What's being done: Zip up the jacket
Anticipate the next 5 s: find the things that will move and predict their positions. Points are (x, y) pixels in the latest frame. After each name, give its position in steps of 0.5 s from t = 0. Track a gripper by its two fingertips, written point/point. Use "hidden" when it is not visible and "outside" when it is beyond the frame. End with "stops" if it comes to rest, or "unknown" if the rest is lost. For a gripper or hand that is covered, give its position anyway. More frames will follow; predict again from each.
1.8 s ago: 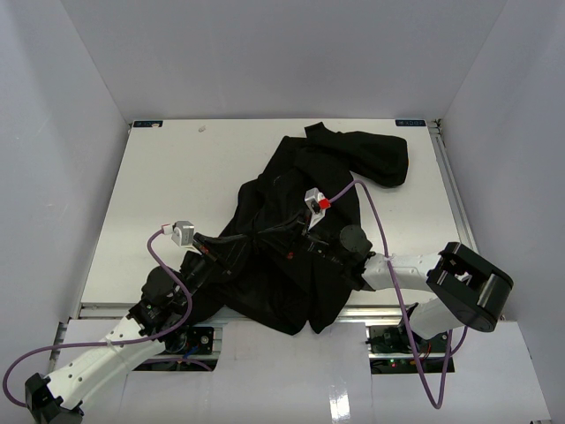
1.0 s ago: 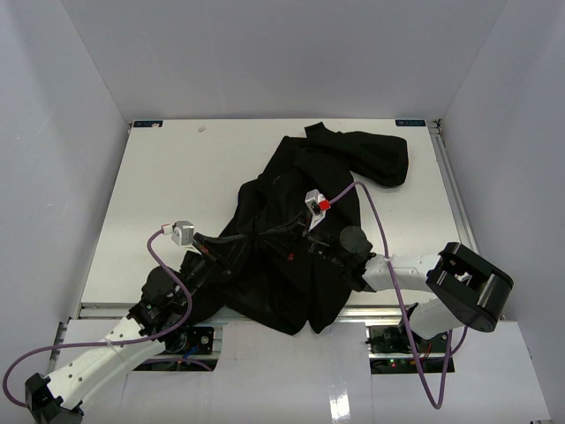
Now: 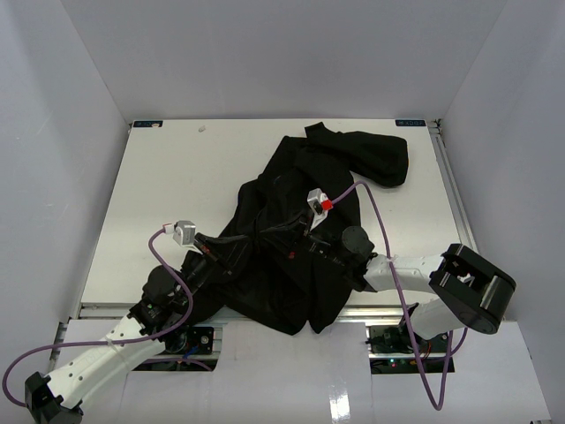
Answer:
robot's left gripper: (249, 236)/(249, 236) (249, 236)/(249, 236) (250, 236)/(250, 236) (250, 236)/(250, 236) (251, 237)/(251, 237) (255, 239)/(255, 239) (258, 240)/(258, 240) (260, 240)/(260, 240) (262, 238)/(262, 238) stops
robot's right gripper: (259, 231)/(259, 231) (260, 230)/(260, 230) (260, 229)/(260, 229) (261, 227)/(261, 227) (260, 227)/(260, 227) (263, 224)/(263, 224) (267, 225)/(267, 225) (268, 224)/(268, 224) (268, 220)/(268, 220) stops

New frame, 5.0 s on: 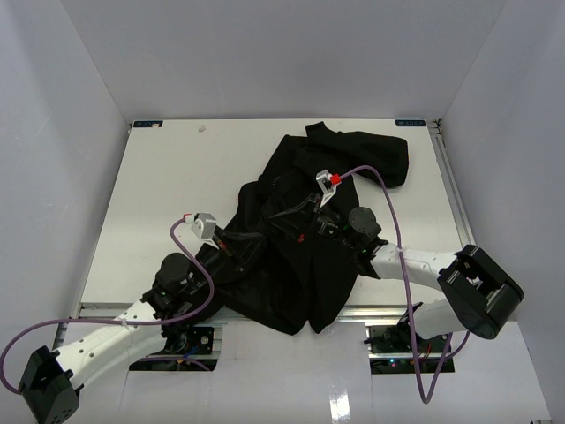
robot's left gripper: (265, 237)/(265, 237) (266, 241)/(266, 241) (272, 259)/(272, 259) (275, 264)/(275, 264) stops
robot's right gripper: (269, 216)/(269, 216) (269, 219)/(269, 219) (286, 224)/(292, 216) (286, 248)/(295, 231) (282, 291)/(286, 270) (273, 290)/(276, 272) (272, 286)/(276, 268) (274, 288)/(278, 270) (277, 277)/(280, 267) (278, 272)/(280, 266) (276, 269)/(276, 269)

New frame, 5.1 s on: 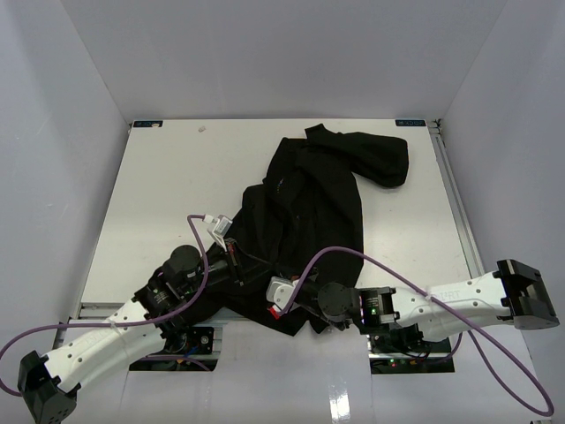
black jacket: (298, 227) (298, 228) (298, 229) (298, 230) (293, 223) (289, 216) (294, 210) (303, 210) stops
robot's left gripper: (272, 266)/(272, 266) (271, 264)/(271, 264) (265, 265)/(265, 265) (259, 266)/(259, 266) (250, 263)/(250, 263) (236, 263)/(236, 263) (264, 265)/(264, 265) (268, 258)/(282, 264) (247, 229)/(270, 234) (235, 227)/(259, 235) (232, 226)/(256, 235)
robot's right gripper: (275, 266)/(275, 266) (280, 238)/(280, 238) (287, 189)/(287, 189) (297, 134)/(297, 134) (296, 97)/(296, 97) (319, 76)/(319, 76) (333, 74)/(333, 74) (328, 92)/(349, 87) (340, 111)/(362, 116) (328, 203)/(352, 204) (338, 218)/(362, 217)

